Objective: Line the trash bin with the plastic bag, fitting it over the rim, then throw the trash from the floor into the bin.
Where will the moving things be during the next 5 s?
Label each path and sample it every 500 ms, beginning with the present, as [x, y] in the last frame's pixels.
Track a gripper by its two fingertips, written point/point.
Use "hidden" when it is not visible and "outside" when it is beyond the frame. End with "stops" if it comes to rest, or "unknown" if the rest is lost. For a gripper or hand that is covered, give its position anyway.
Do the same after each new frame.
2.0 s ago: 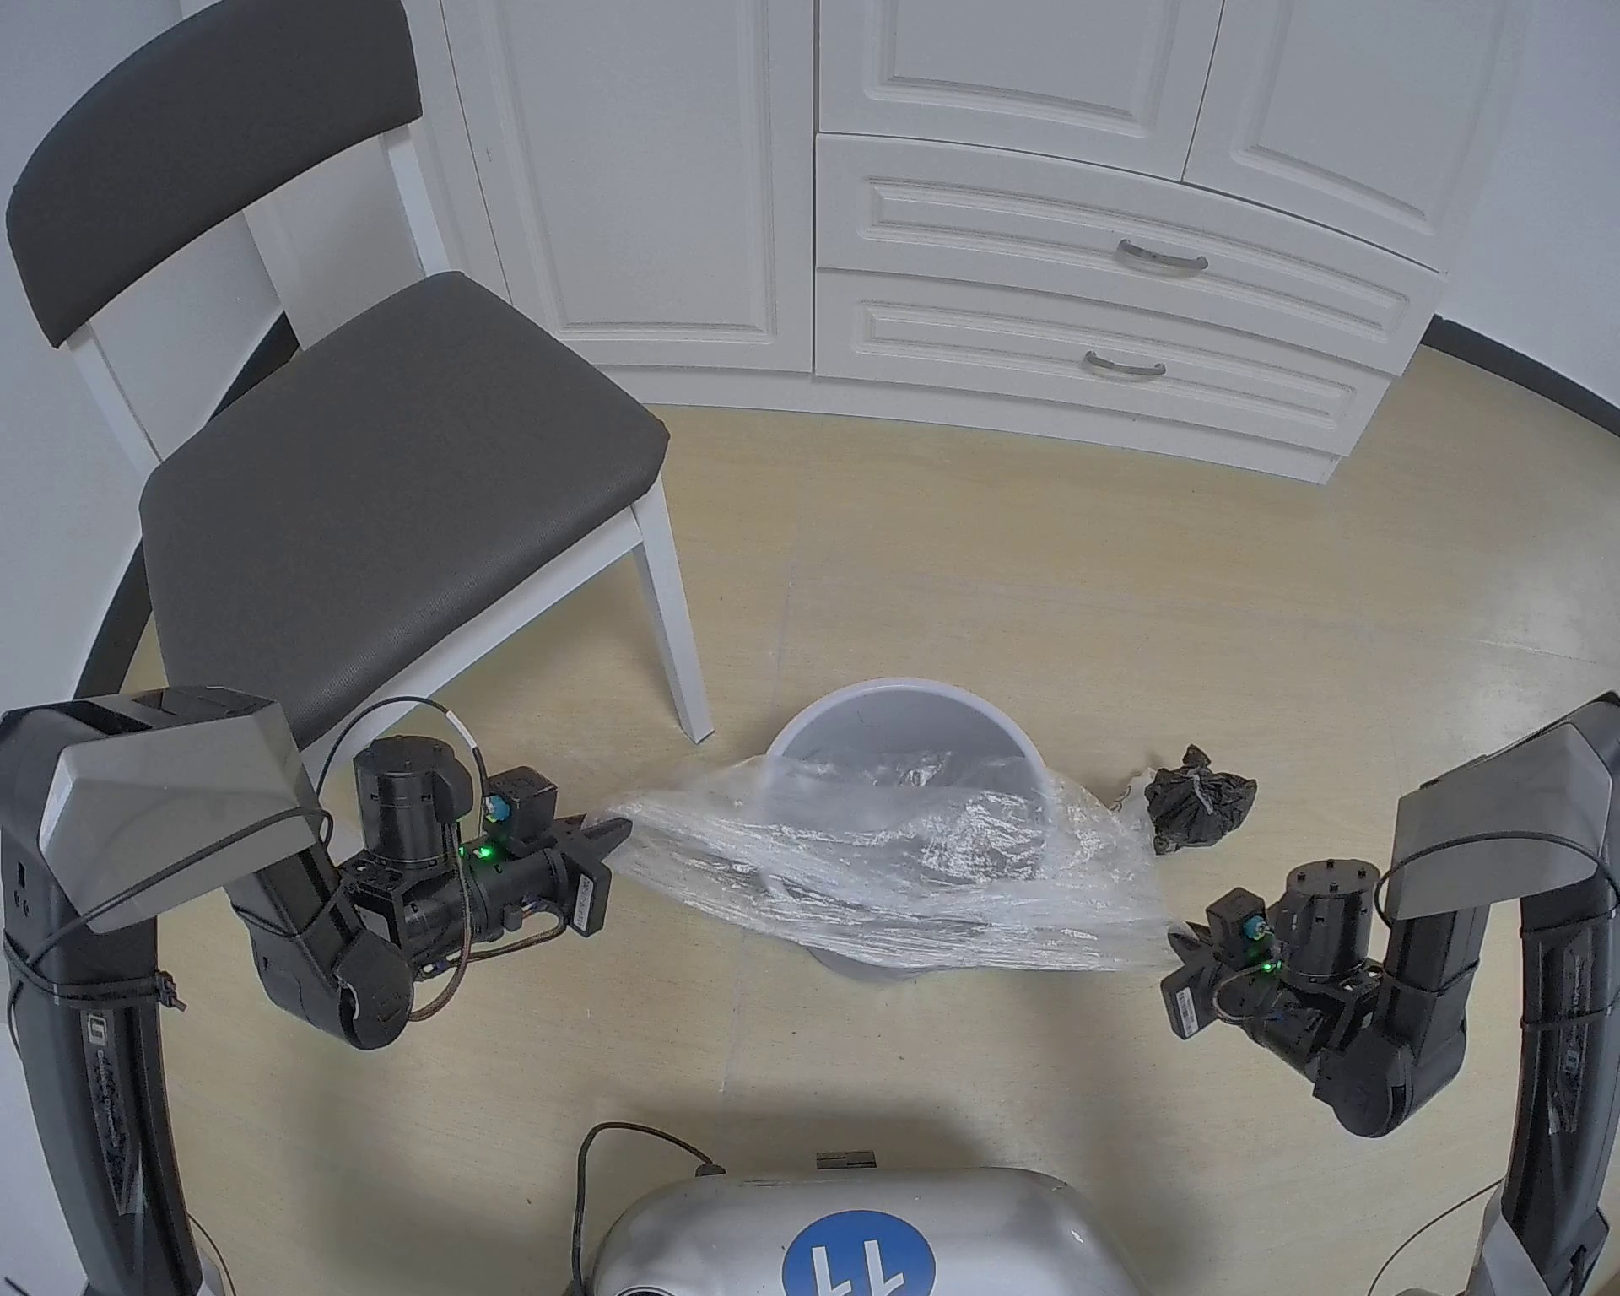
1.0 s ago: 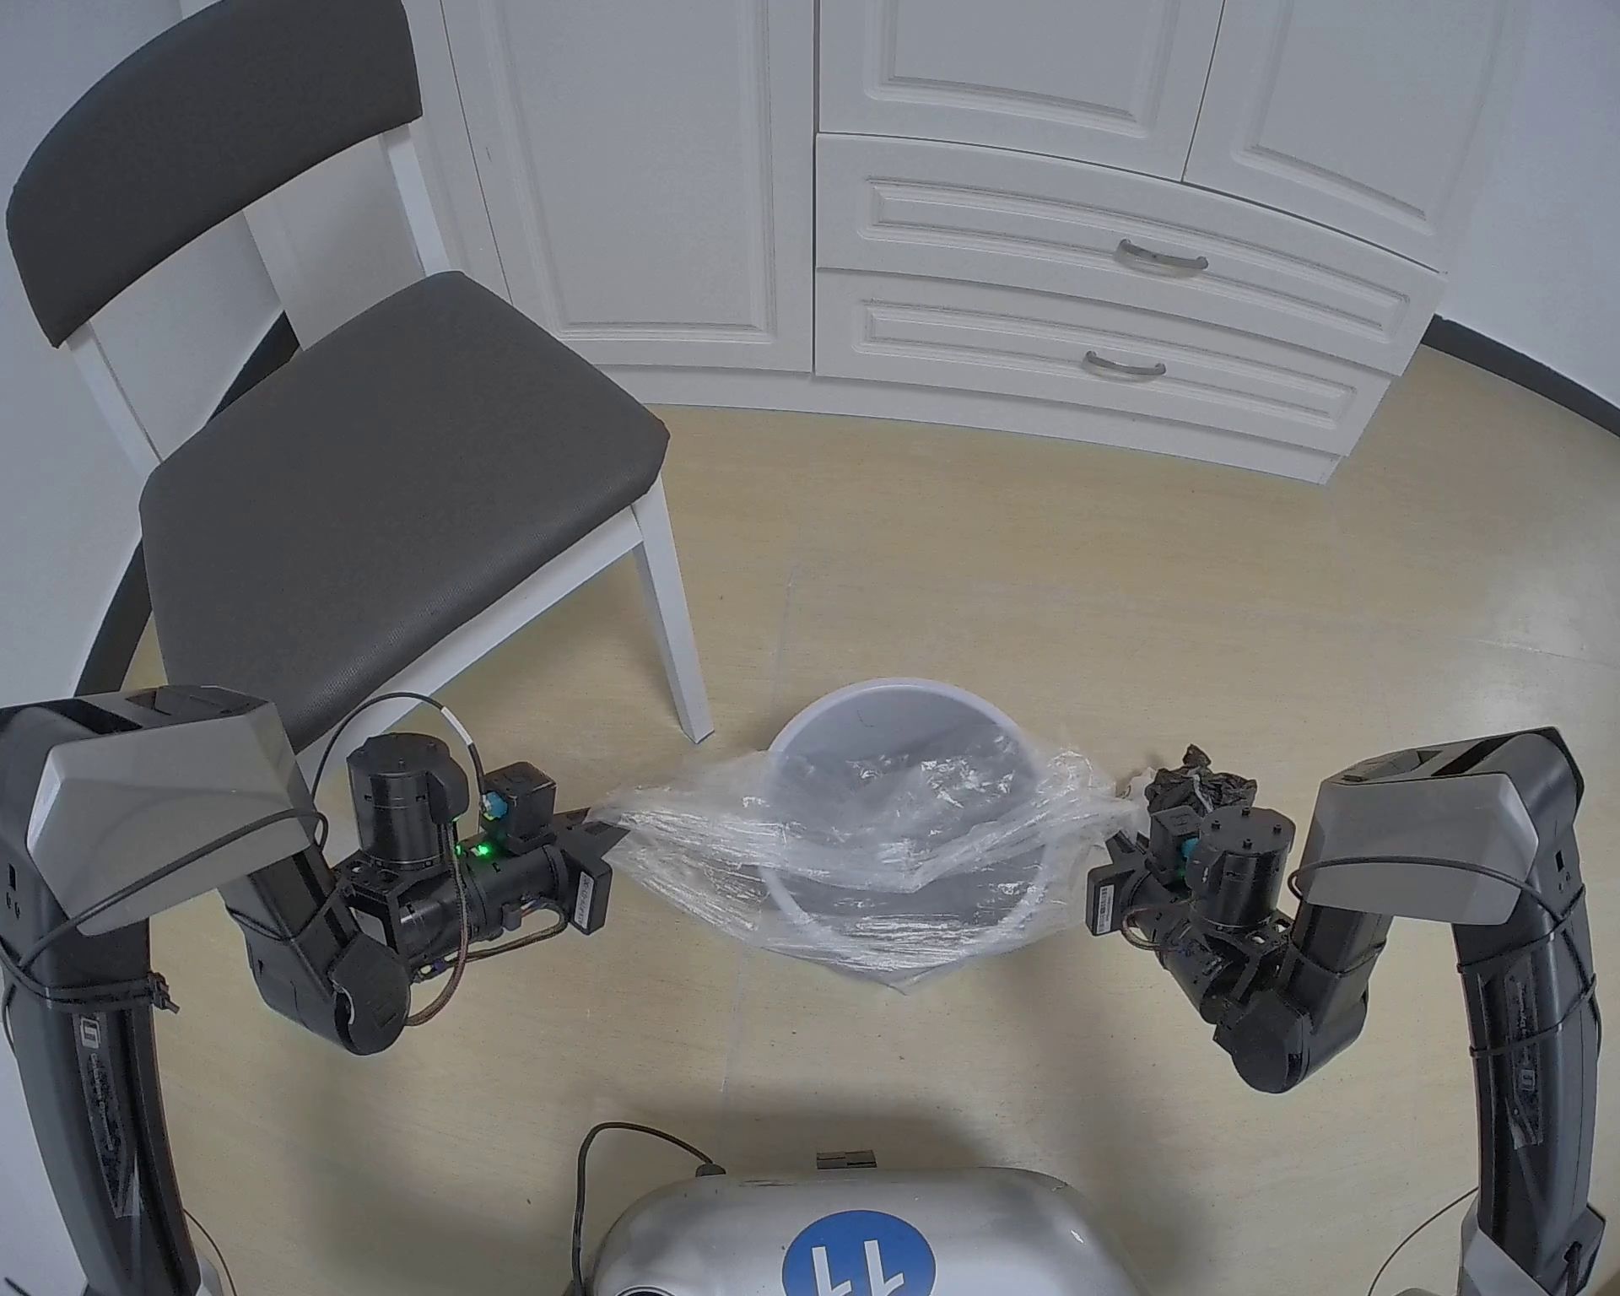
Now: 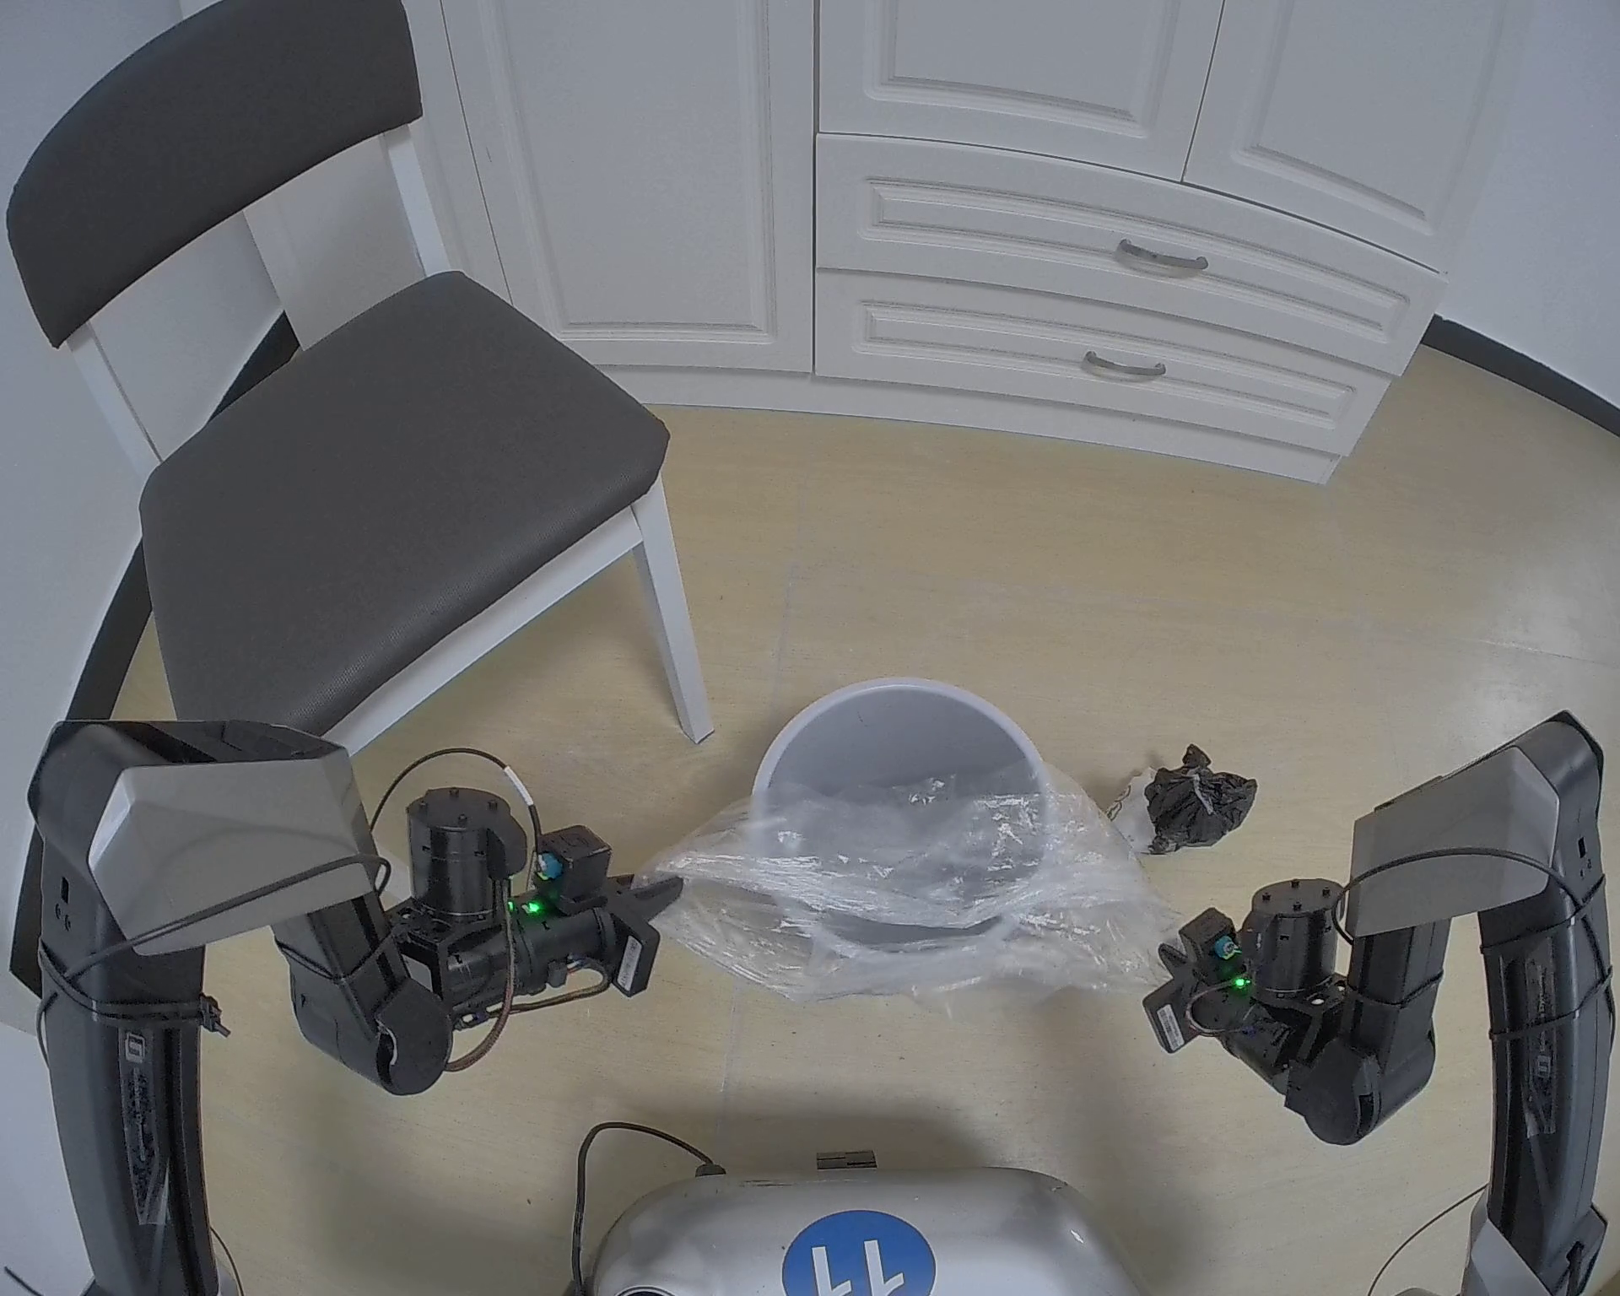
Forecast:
clear plastic bag: [921, 888] [916, 891] [921, 901] [915, 898] [908, 894] [901, 891] [897, 890] [894, 888] [876, 860] [866, 799] [886, 770]
robot's left gripper: [668, 881]/[673, 885] [633, 847]/[639, 851] [642, 848]/[648, 851] [642, 843]/[647, 847] [643, 836]/[648, 840] [601, 797]/[698, 866] [599, 806]/[670, 905] [587, 795]/[659, 894] [579, 789]/[652, 888] stops
robot's right gripper: [1169, 953]/[1174, 950] [1196, 968]/[1201, 964] [1140, 1011]/[1210, 946] [1158, 1053]/[1207, 933] [1120, 955]/[1212, 858] [921, 947]/[1033, 823] [842, 995]/[920, 859] [853, 947]/[920, 837] [879, 779]/[884, 773] [885, 610]/[890, 606] [934, 583]/[939, 579]

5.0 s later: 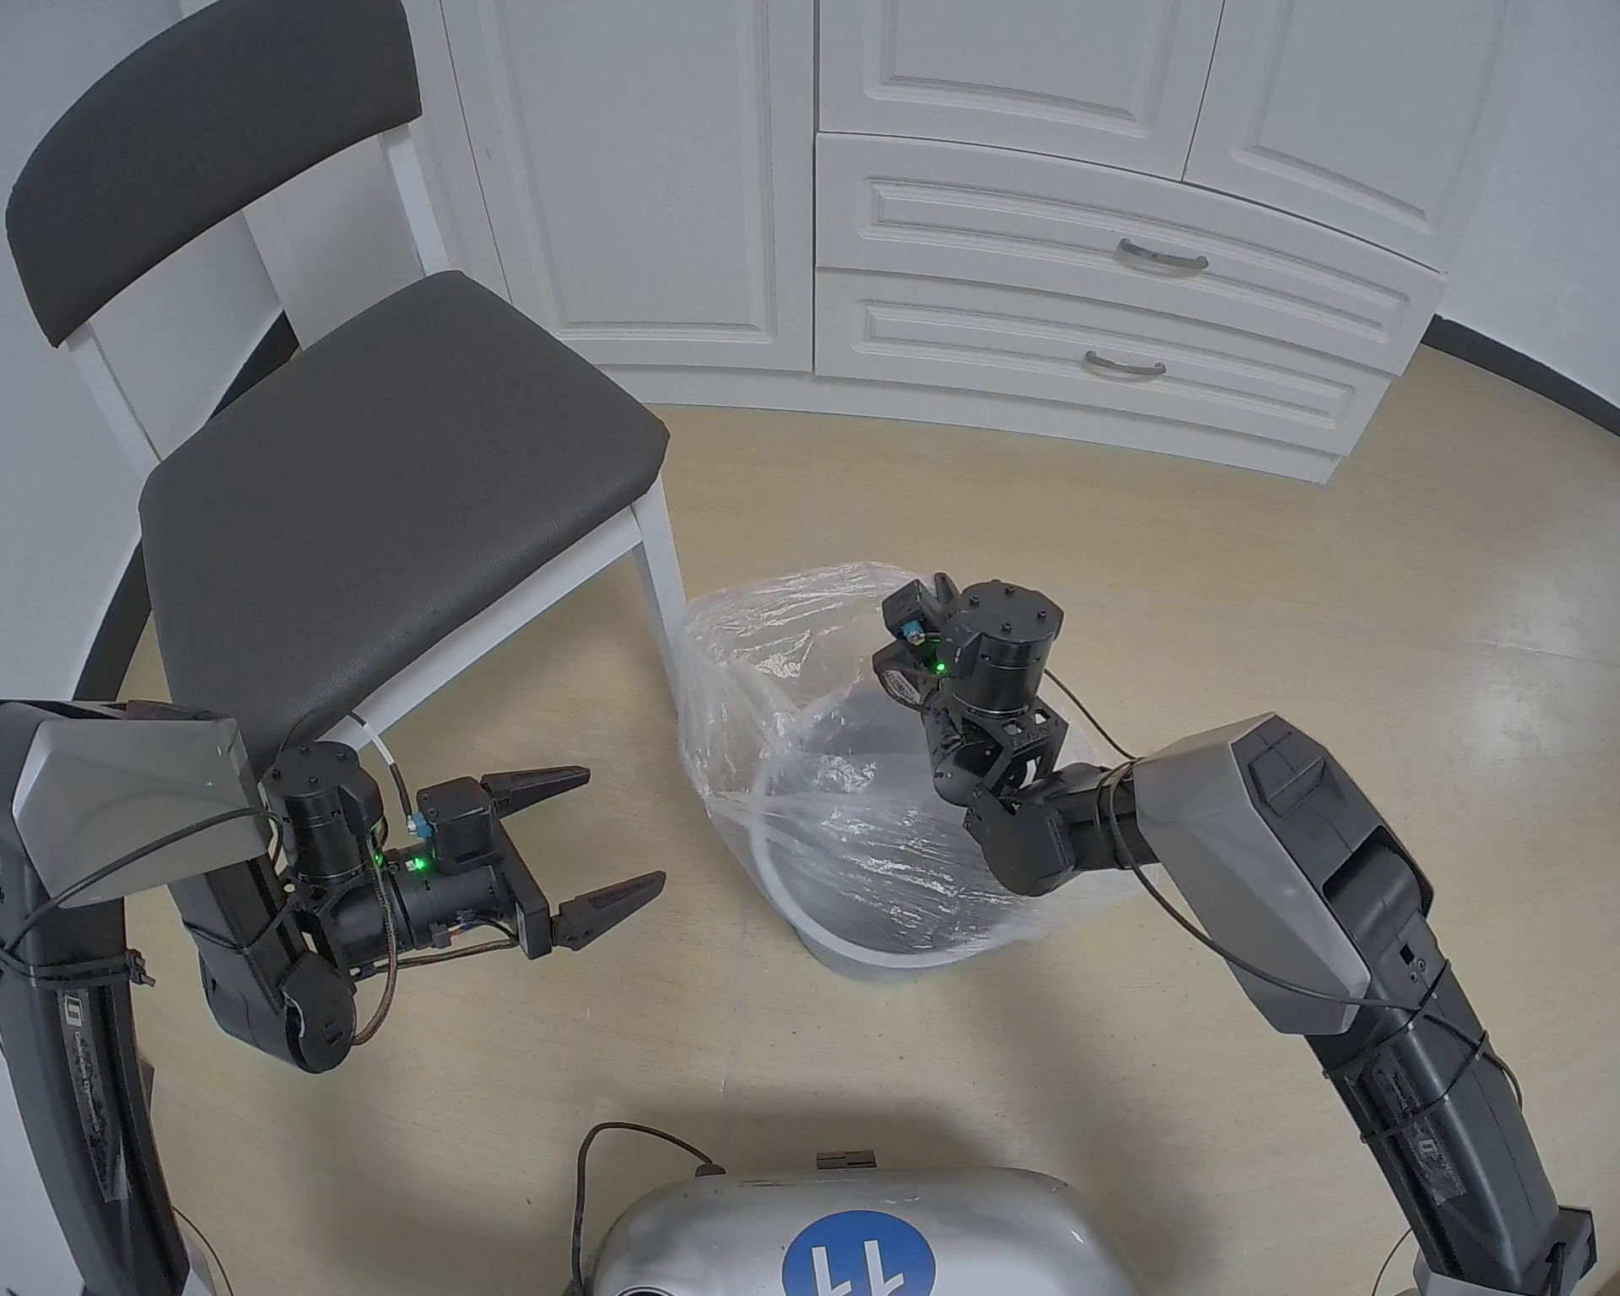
clear plastic bag: [886, 770] [881, 790] [893, 795] [904, 800] [916, 805] [918, 809] [920, 812] stops
robot's right gripper: [934, 583]/[939, 579] [878, 621]/[977, 546] [942, 687]/[1036, 587] [1048, 751]/[1134, 659] [1091, 687]/[1180, 610] [1090, 692]/[1178, 620] [1010, 734]/[1108, 627] [953, 849]/[1038, 735] [927, 840]/[1009, 740] [972, 927]/[1044, 813] [956, 990]/[1024, 867]

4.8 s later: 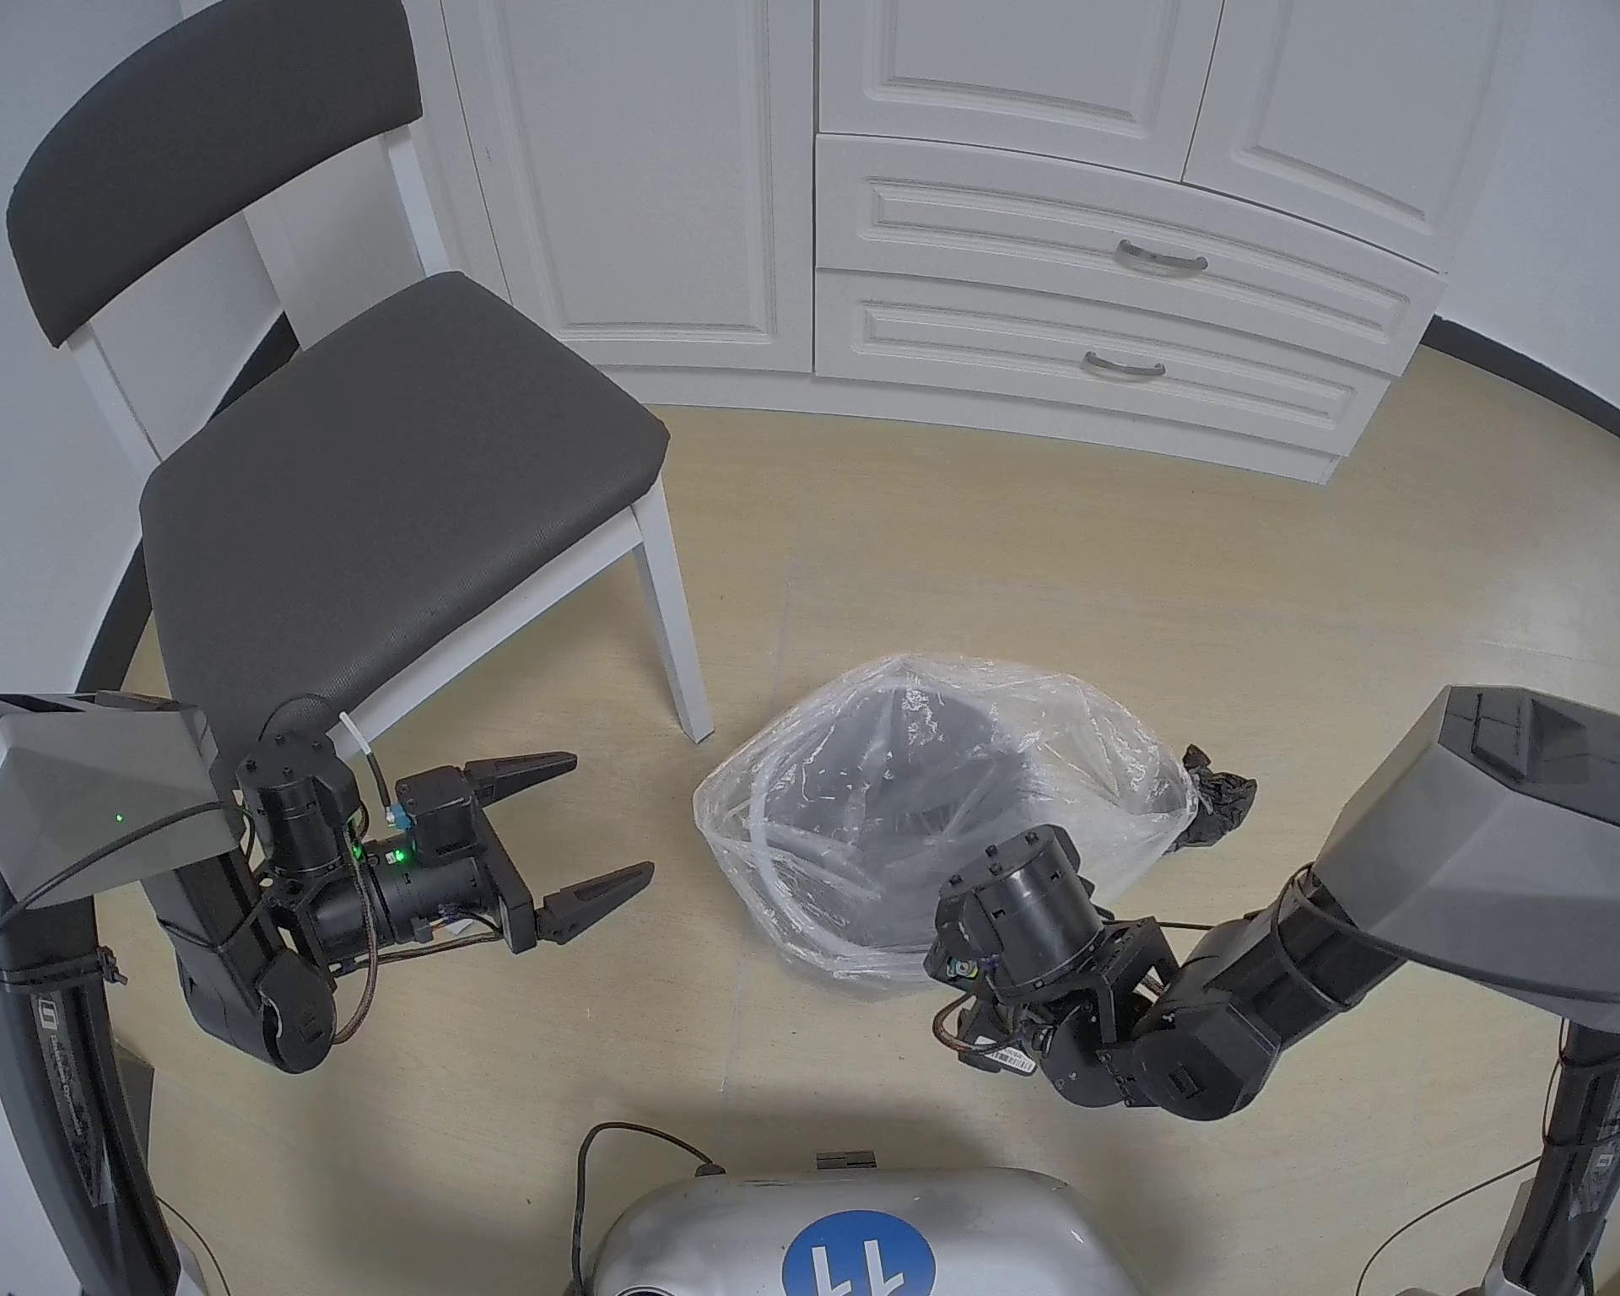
clear plastic bag: [931, 815] [925, 819] [919, 823] [923, 822] [923, 820] [919, 821] [915, 823] [911, 822] [908, 823] [906, 835] [902, 846]
robot's left gripper: [569, 764]/[644, 867] [569, 762]/[644, 864] [568, 761]/[643, 863] [576, 767]/[650, 869] [610, 768]/[696, 850] [680, 730]/[790, 768] [678, 739]/[783, 768] [659, 703]/[764, 722] [659, 697]/[762, 706] [646, 744]/[744, 754] [647, 786]/[745, 799]
robot's right gripper: [972, 1009]/[1035, 885] [889, 854]/[977, 744] [807, 866]/[894, 771] [803, 869]/[892, 772] [882, 814]/[1002, 733] [1037, 739]/[1160, 741] [1099, 728]/[1205, 744] [1087, 736]/[1188, 757] [1091, 740]/[1188, 763] [1096, 770]/[1191, 791] [1088, 812]/[1182, 827]

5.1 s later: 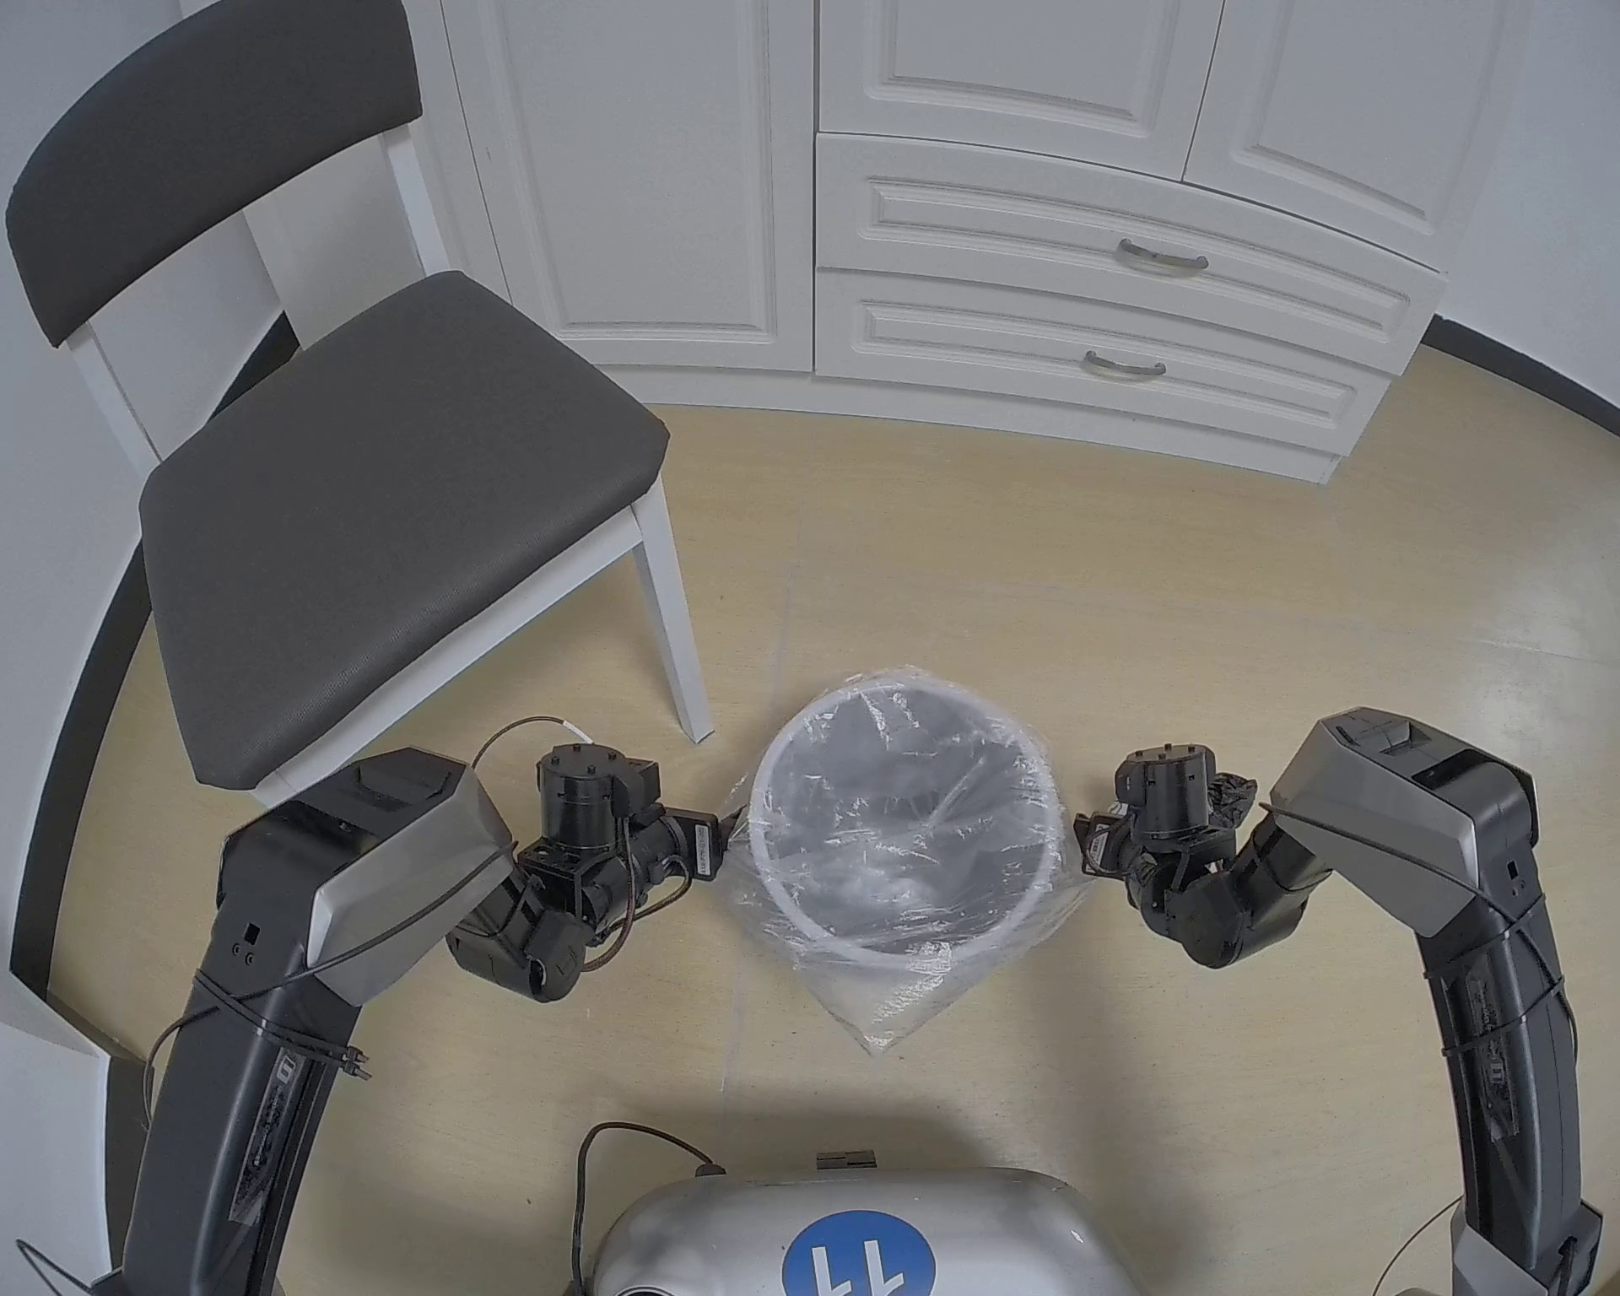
robot's left gripper: [650, 796]/[747, 810] [629, 788]/[727, 803] [606, 784]/[705, 817] [625, 820]/[721, 862] [651, 861]/[742, 903] [627, 883]/[721, 921] [630, 880]/[718, 935] [616, 829]/[702, 912] [818, 692]/[896, 782] [920, 795]/[984, 884] [922, 823]/[981, 908]
robot's right gripper: [1087, 819]/[1181, 834] [1097, 820]/[1194, 832] [1117, 789]/[1228, 773] [1090, 884]/[1198, 846] [1052, 909]/[1153, 881] [1090, 923]/[1190, 894] [1107, 921]/[1211, 883] [1130, 864]/[1243, 808] [1160, 845]/[1268, 777] [1185, 835]/[1291, 764] [1182, 840]/[1288, 768]

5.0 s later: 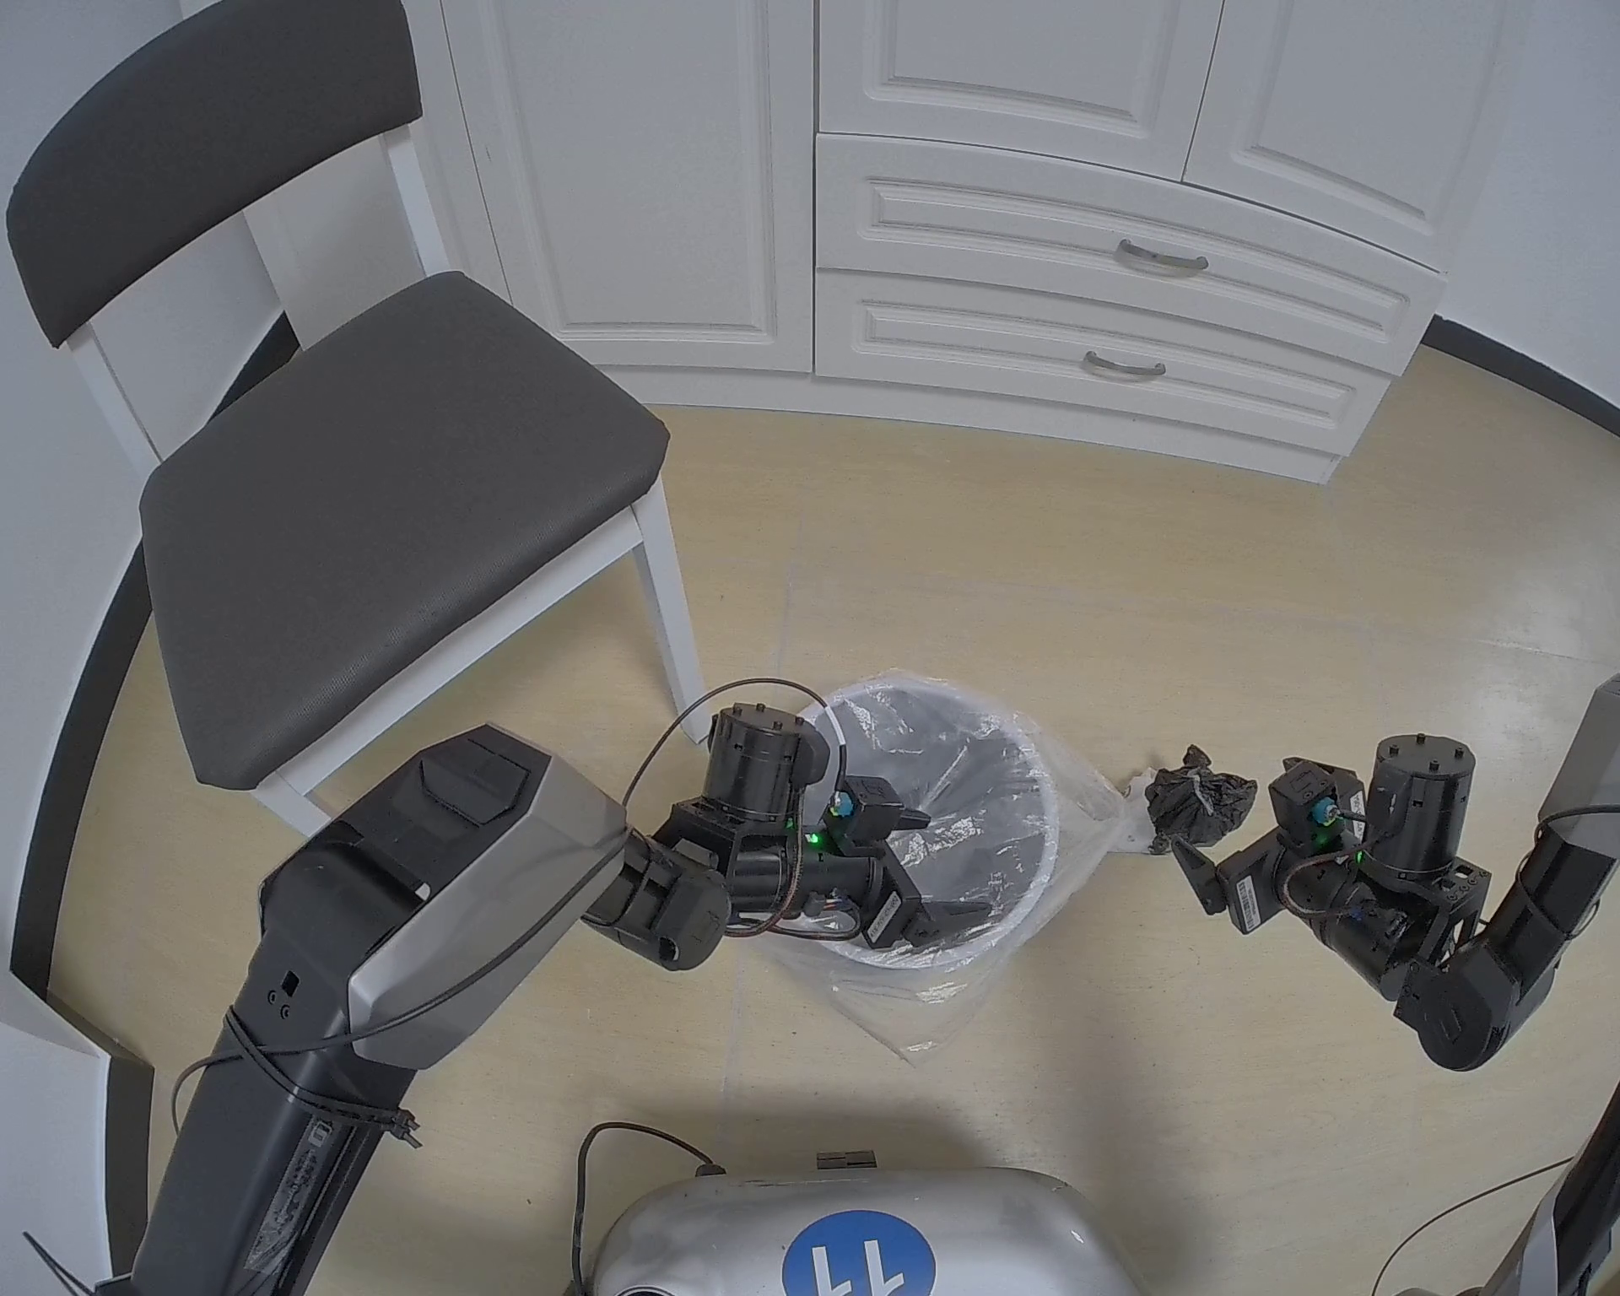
robot's left gripper: [922, 823]/[981, 908] [938, 869]/[942, 874] [962, 910]/[966, 916] [968, 982]/[972, 988] [945, 1008]/[965, 1038] [888, 976]/[963, 1082] [831, 961]/[921, 1071] [624, 839]/[728, 923] [621, 848]/[717, 914] [663, 848]/[749, 899] [698, 790]/[781, 842]
robot's right gripper: [1182, 840]/[1288, 768] [1183, 844]/[1288, 770] [1186, 853]/[1290, 776] [1187, 861]/[1290, 781] [1184, 867]/[1286, 786] [1184, 871]/[1286, 789] [1176, 882]/[1277, 799] [1130, 901]/[1238, 816] [1118, 939]/[1221, 851] [1123, 920]/[1224, 839] [1102, 898]/[1203, 824]

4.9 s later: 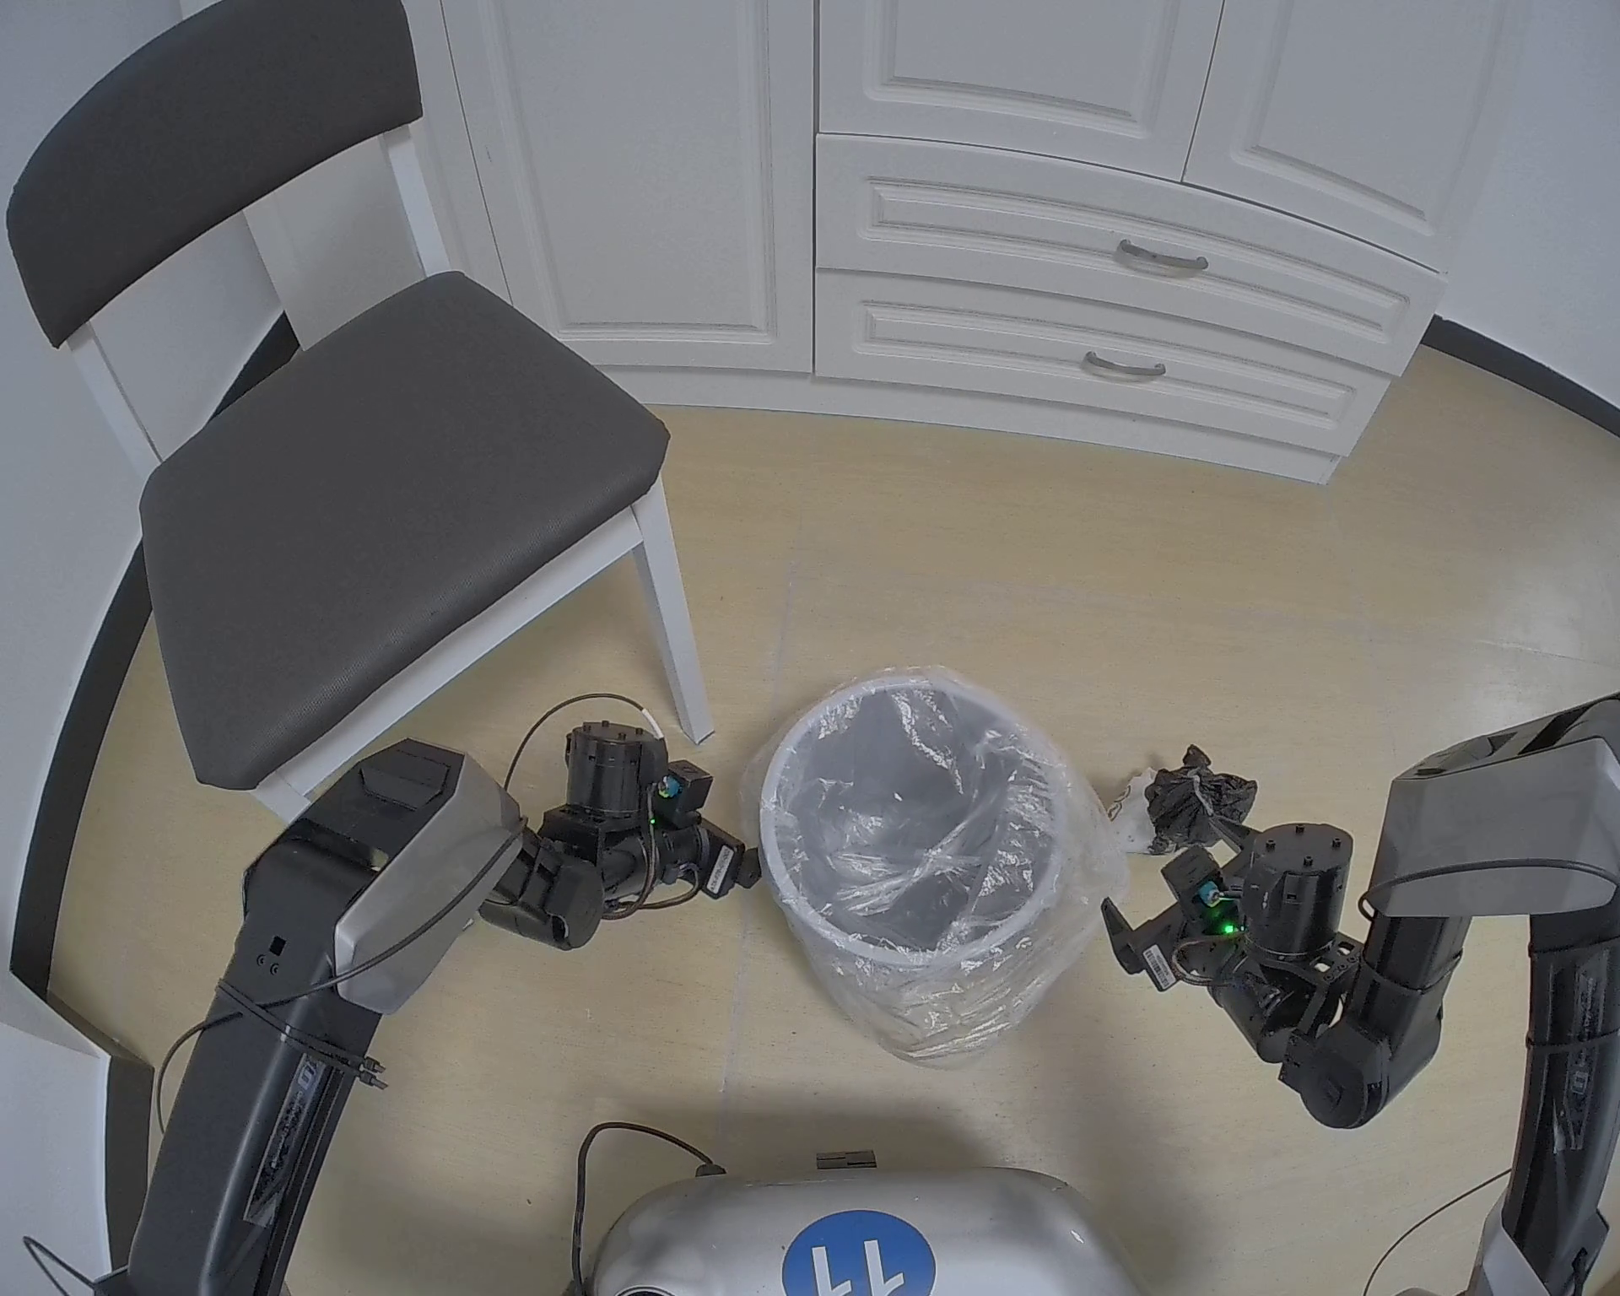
robot's left gripper: [692, 798]/[774, 848] [694, 828]/[778, 884] [688, 827]/[776, 887] [663, 851]/[755, 914] [634, 874]/[727, 939] [595, 879]/[691, 943] [584, 877]/[680, 941] stops
robot's right gripper: [1114, 902]/[1215, 826] [1048, 883]/[1143, 815] [1031, 950]/[1108, 879] [1055, 933]/[1139, 868] [1132, 899]/[1229, 827] [1047, 798]/[1161, 717] [999, 827]/[1109, 755] [1035, 823]/[1141, 759] [1049, 818]/[1156, 757] [975, 802]/[1087, 735] [934, 783]/[1040, 725]

